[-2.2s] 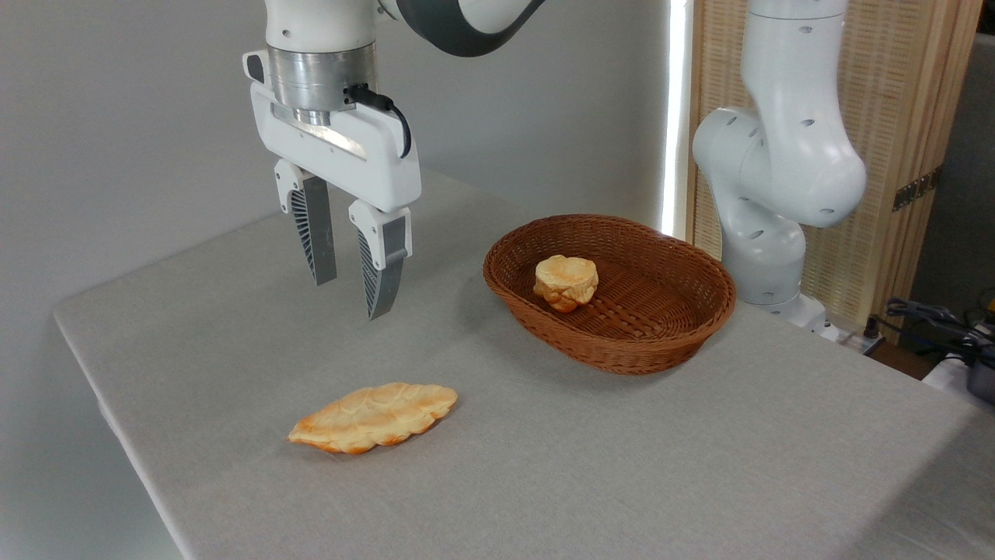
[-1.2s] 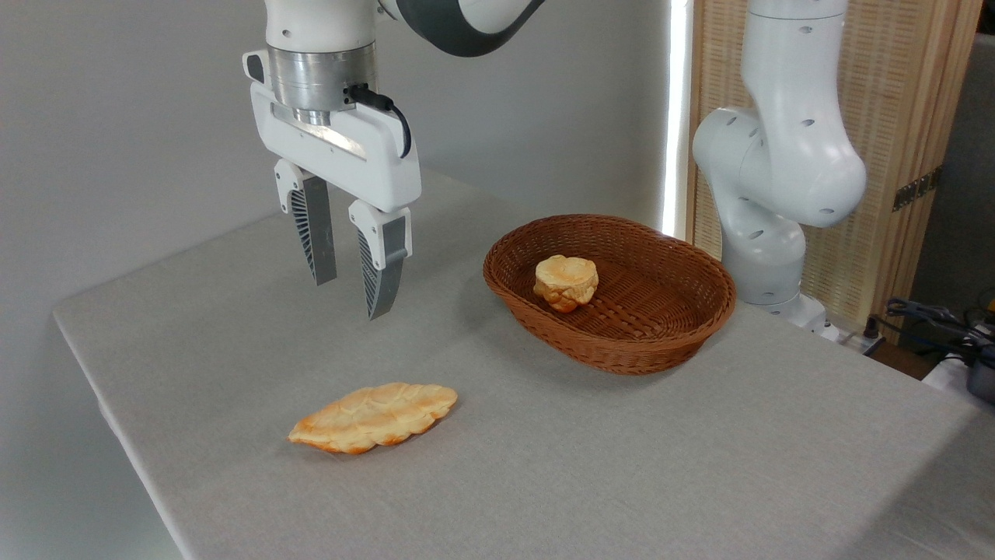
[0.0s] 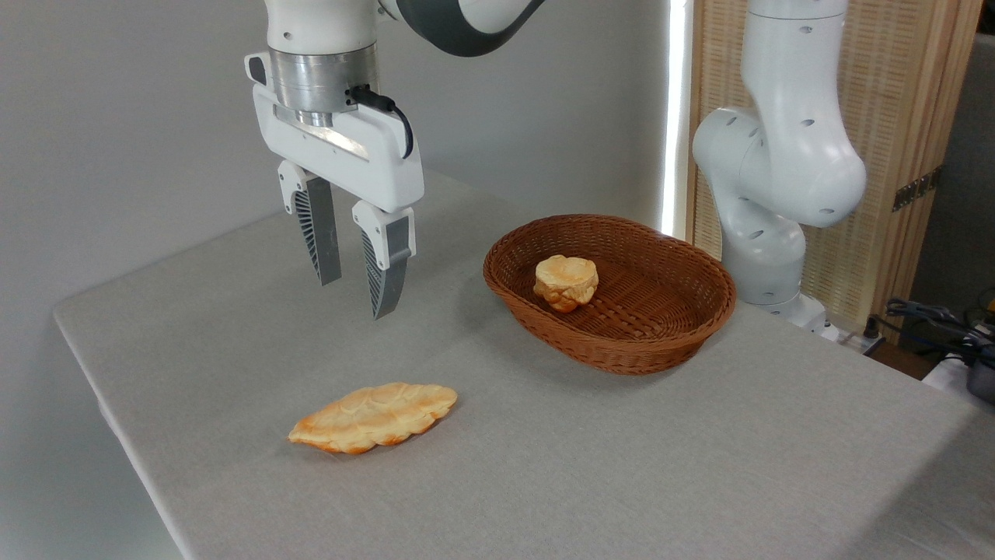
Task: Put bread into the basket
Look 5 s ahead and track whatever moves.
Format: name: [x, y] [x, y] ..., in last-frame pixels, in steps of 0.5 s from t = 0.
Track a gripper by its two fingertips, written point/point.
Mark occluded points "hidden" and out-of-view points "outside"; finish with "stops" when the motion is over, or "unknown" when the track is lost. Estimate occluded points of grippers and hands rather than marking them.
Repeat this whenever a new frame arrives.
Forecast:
white two-finger gripper: [331, 282]/[384, 316] [331, 282]/[384, 316] [331, 282]/[384, 316] [331, 282]/[384, 316] [331, 282]/[384, 316] [331, 282]/[384, 316] [331, 282]/[384, 316] [328, 280]/[380, 315] [328, 280]/[379, 315] [334, 314]/[377, 353] [356, 356]/[381, 400]

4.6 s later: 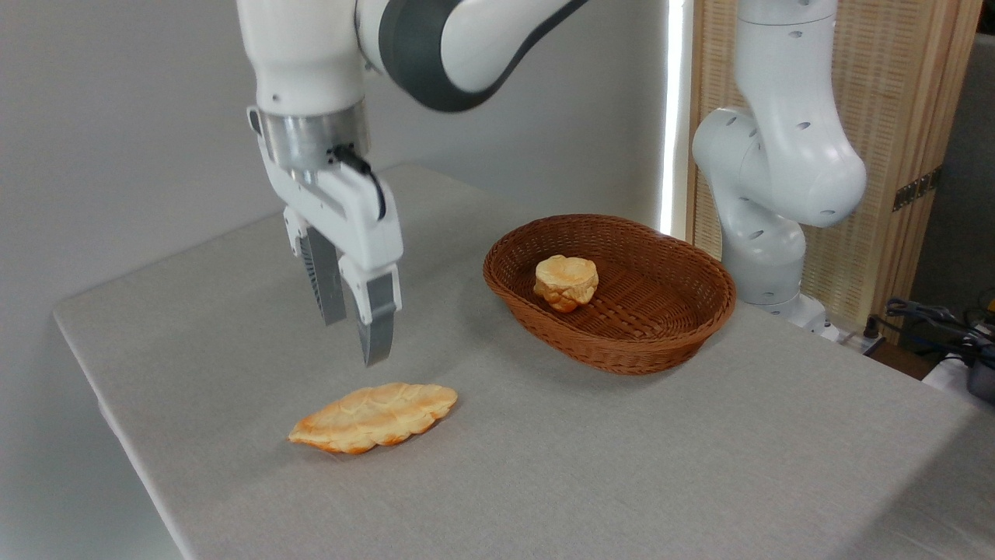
long flat golden bread: [373, 417] [373, 417] [373, 417] [372, 418] [372, 418] [372, 418] [372, 418] [372, 418] [372, 418] [362, 393] [379, 334]
white two-finger gripper: [336, 322]/[376, 362] [360, 365]/[383, 409] [369, 394]/[385, 440] [365, 395]/[379, 441] [362, 397]/[376, 443] [360, 401]/[374, 447] [358, 405]/[371, 448] [357, 407]/[367, 447] [358, 414]/[364, 442] [348, 387]/[357, 413] [359, 326]/[381, 353]

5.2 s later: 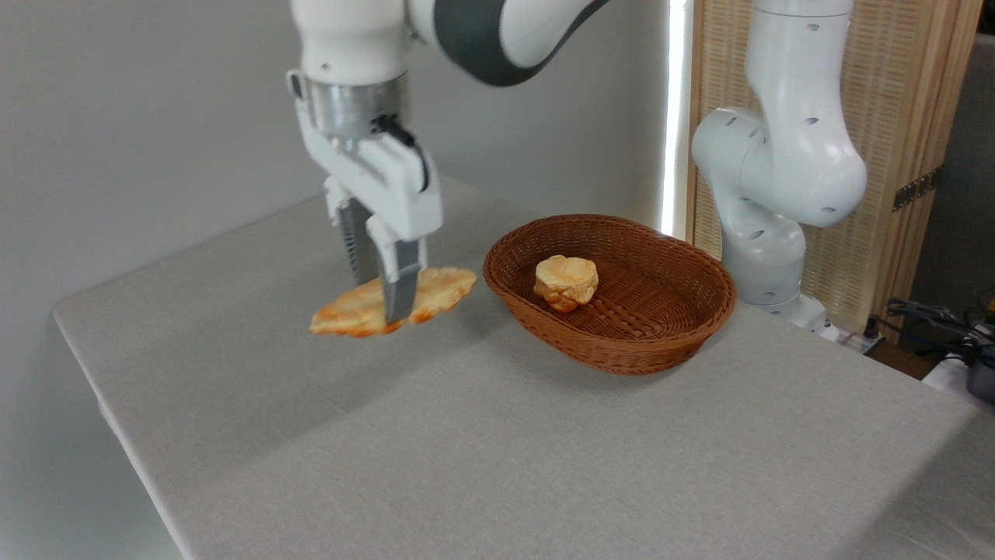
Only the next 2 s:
long flat golden bread: [393, 302] [512, 261] [583, 274] [592, 306] [592, 306]
white two-finger gripper: [370, 292]/[398, 320] [483, 252]/[518, 280] [547, 268]/[591, 294] [550, 277]/[602, 303] [502, 257]/[554, 289]

